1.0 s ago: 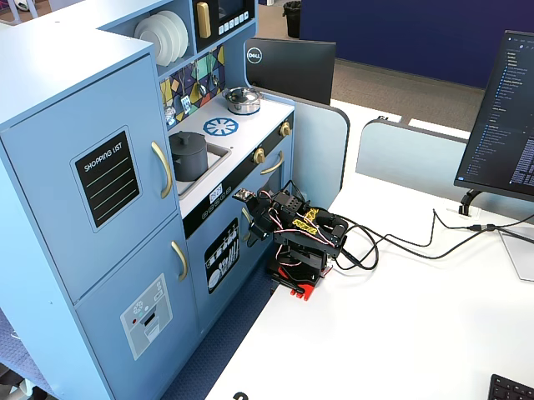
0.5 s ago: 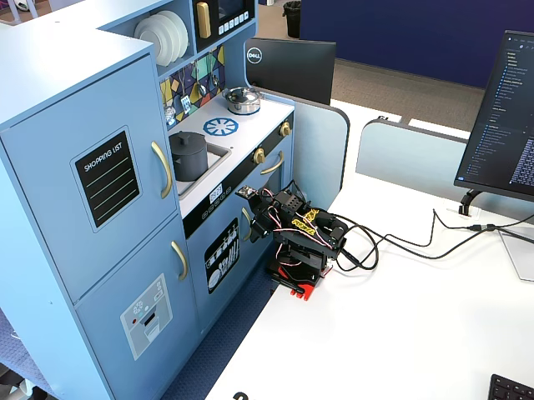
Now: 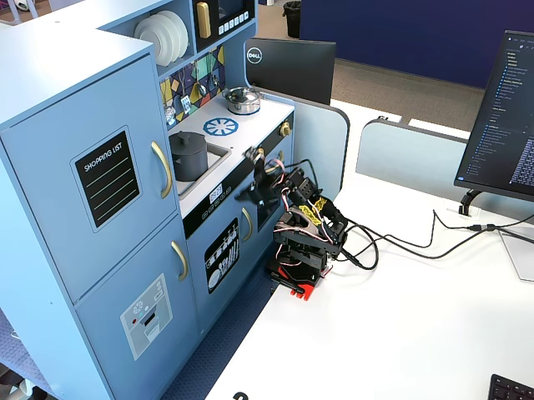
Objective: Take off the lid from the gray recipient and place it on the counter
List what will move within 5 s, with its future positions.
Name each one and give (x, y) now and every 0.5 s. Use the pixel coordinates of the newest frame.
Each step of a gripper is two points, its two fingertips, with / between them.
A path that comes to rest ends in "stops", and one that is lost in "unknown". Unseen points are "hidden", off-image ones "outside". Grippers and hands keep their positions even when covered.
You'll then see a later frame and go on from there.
gray pot lid: (186, 143) (186, 143) (186, 143) (186, 143) (200, 130) (213, 117) (229, 110) (235, 128) (235, 135) stops
black robot gripper: (234, 198)/(239, 193) (211, 173)/(219, 166) (188, 148)/(199, 138) (179, 145)/(190, 136) (195, 130)/(203, 124) (210, 115)/(216, 111) (226, 106)/(231, 105) (232, 124)/(237, 123) (232, 132)/(237, 130) (228, 133)/(240, 130) (224, 128)/(242, 125)

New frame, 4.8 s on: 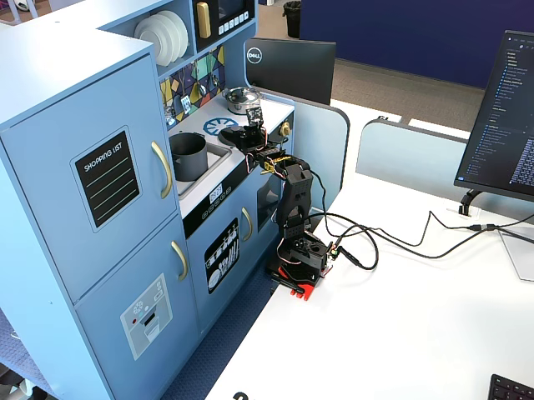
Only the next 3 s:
black robot gripper: (224, 133)/(241, 129) (224, 120)/(243, 118) (226, 173)/(238, 171) (228, 225)/(234, 224) (235, 240)/(237, 237) (242, 244)/(242, 242) (249, 249)/(248, 246)

